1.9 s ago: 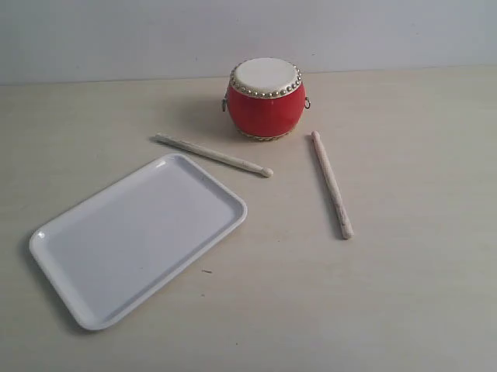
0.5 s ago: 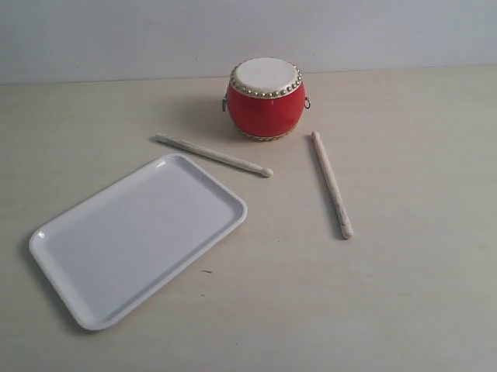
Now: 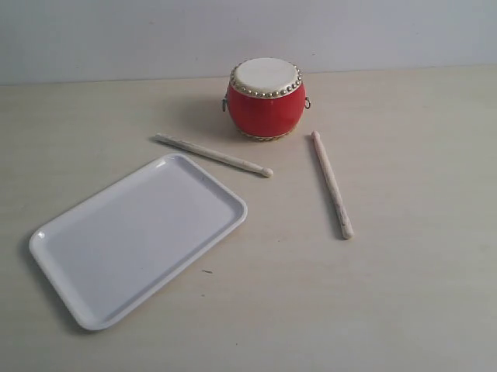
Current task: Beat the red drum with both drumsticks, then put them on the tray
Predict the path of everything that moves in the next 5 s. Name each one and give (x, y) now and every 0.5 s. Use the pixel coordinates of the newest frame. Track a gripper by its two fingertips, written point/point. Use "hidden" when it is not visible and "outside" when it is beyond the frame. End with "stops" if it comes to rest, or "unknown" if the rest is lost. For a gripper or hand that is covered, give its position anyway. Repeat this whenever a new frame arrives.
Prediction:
wooden drumstick: (332, 185) (332, 185) (332, 185) (332, 185) (332, 185) (332, 185) (332, 185) (332, 185) (331, 186) (335, 171) (346, 133)
robot's right gripper: outside outside (384, 82)/(384, 82) (357, 143)/(369, 142) (321, 181)/(352, 177) (319, 203)/(348, 198) (324, 202)/(348, 198) (325, 202)/(348, 199) (331, 203)/(343, 202) (333, 204)/(344, 203) (341, 180)/(353, 179)

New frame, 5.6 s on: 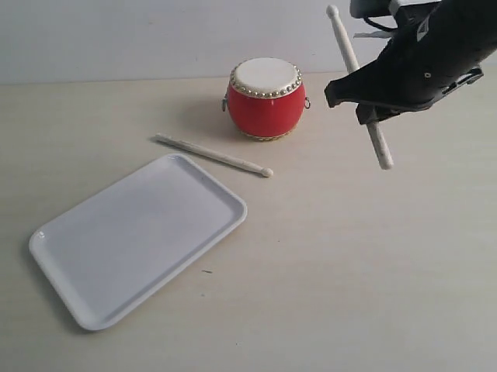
wooden drumstick: (360, 88) (352, 45) (349, 28) (353, 30) (372, 35) stops
robot's left gripper: outside outside outside outside outside (97, 84)/(97, 84) (144, 109)/(137, 128) (172, 119)/(166, 139) (174, 129)/(167, 149) (175, 130)/(168, 149) (175, 135)/(169, 154)
robot's right gripper: (360, 119)/(374, 116) (349, 65)/(362, 61) (348, 62)/(361, 57) (349, 64)/(362, 60) (372, 70)/(385, 66) stops

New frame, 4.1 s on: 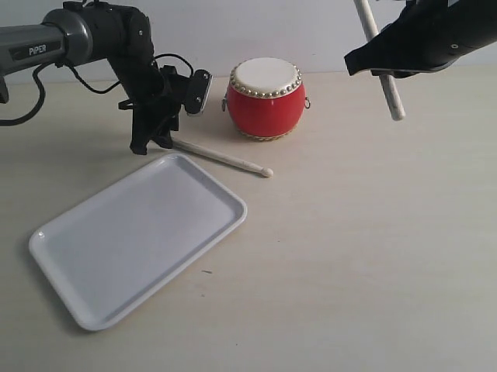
wooden drumstick: (214, 155) (214, 155) (214, 155) (216, 145) (219, 112) (209, 79) (186, 55) (178, 40) (197, 57) (213, 69) (217, 67)
wooden drumstick: (372, 35) (372, 33) (372, 32) (372, 31) (371, 23) (375, 16) (382, 13) (363, 42) (344, 61) (328, 67) (324, 30)
robot's left gripper: (174, 129)/(167, 149) (175, 130)/(169, 149) (175, 135)/(168, 154) (173, 141)/(170, 150) (164, 113)/(162, 122) (170, 77)/(177, 83) (151, 69)/(161, 72) (154, 88)/(165, 90) (173, 113)/(184, 115) (184, 113)/(195, 115) (188, 95)/(199, 97)
robot's right gripper: (371, 69)/(384, 65) (371, 68)/(384, 64) (370, 66)/(383, 62) (370, 66)/(383, 62) (370, 65)/(383, 61) (367, 23)/(381, 20) (393, 35)/(408, 32) (367, 77)/(380, 74) (343, 114)/(354, 111) (335, 107)/(346, 104) (330, 43)/(341, 39)

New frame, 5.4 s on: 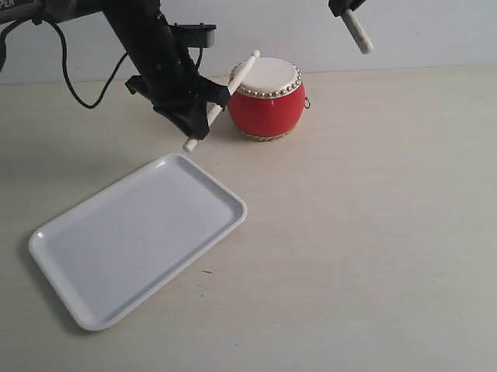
wooden drumstick: (222, 101) (207, 20) (212, 39) (225, 98) (221, 51) (221, 52) (223, 88) (222, 103) (219, 94) (207, 47) (195, 24)
wooden drumstick: (332, 0) (307, 84) (320, 47) (346, 12) (325, 58) (318, 59) (339, 24) (355, 0) (351, 0) (341, 3) (323, 48)
robot's left gripper: (195, 135)/(205, 137) (180, 49)/(192, 51) (187, 80)/(199, 82) (197, 150)/(208, 152) (188, 78)/(200, 80) (185, 61)/(197, 63) (196, 138)/(207, 140) (192, 110)/(203, 113) (193, 171)/(204, 174) (180, 87)/(191, 90) (161, 26)/(174, 29)
robot's right gripper: (334, 13)/(346, 10) (308, 102)/(318, 100) (324, 49)/(335, 47) outside (326, 111)/(337, 110) (317, 142)/(327, 140) (338, 19)/(351, 18) outside outside (334, 23)/(347, 21) (313, 154)/(324, 152)

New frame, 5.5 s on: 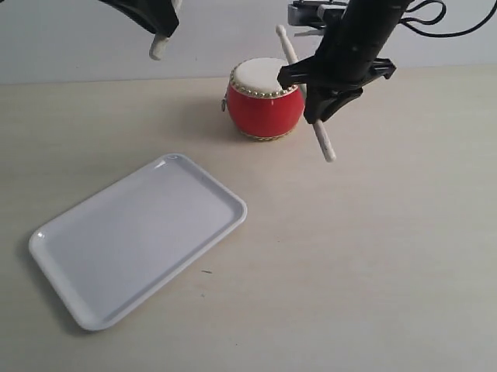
wooden drumstick: (184, 0) (178, 2) (161, 116) (140, 186) (138, 208) (141, 225) (140, 226) (140, 227) (141, 229) (145, 240) (145, 240)
wooden drumstick: (306, 93) (319, 53) (347, 18) (346, 18) (345, 19) stops
robot's left gripper: (161, 26)/(174, 29) (158, 44)/(171, 47) (118, 163)/(129, 170) (82, 232)/(90, 241) (96, 238)/(104, 247) (91, 256)/(98, 265) (92, 257)/(99, 266) (92, 258)/(99, 266) (92, 261)/(99, 269) (84, 249)/(110, 280) (82, 229)/(100, 248)
robot's right gripper: (310, 123)/(321, 122) (319, 83)/(330, 81) (345, 47)/(358, 44) (345, 47)/(357, 44) stops

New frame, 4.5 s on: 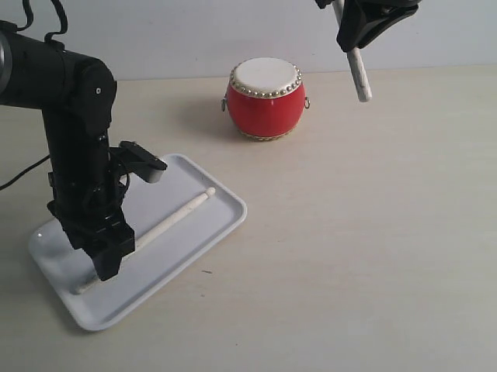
wooden drumstick: (342, 19) (341, 19) (340, 40) (334, 55) (327, 66) (265, 68) (185, 103) (147, 154) (137, 198) (138, 202) (134, 209)
robot's left gripper: (84, 249)/(110, 280) (82, 229)/(100, 248) (137, 143)/(138, 143) (89, 117)/(89, 117) outside outside stops
robot's right gripper: (341, 47)/(354, 44) (341, 47)/(353, 44) (340, 66)/(352, 64) (336, 83)/(348, 81) (331, 100)/(343, 97) (284, 93)/(295, 93) (168, 143)/(182, 146) (114, 190)/(125, 198) (114, 209)/(123, 218) (114, 214)/(122, 224) (109, 221)/(117, 230)

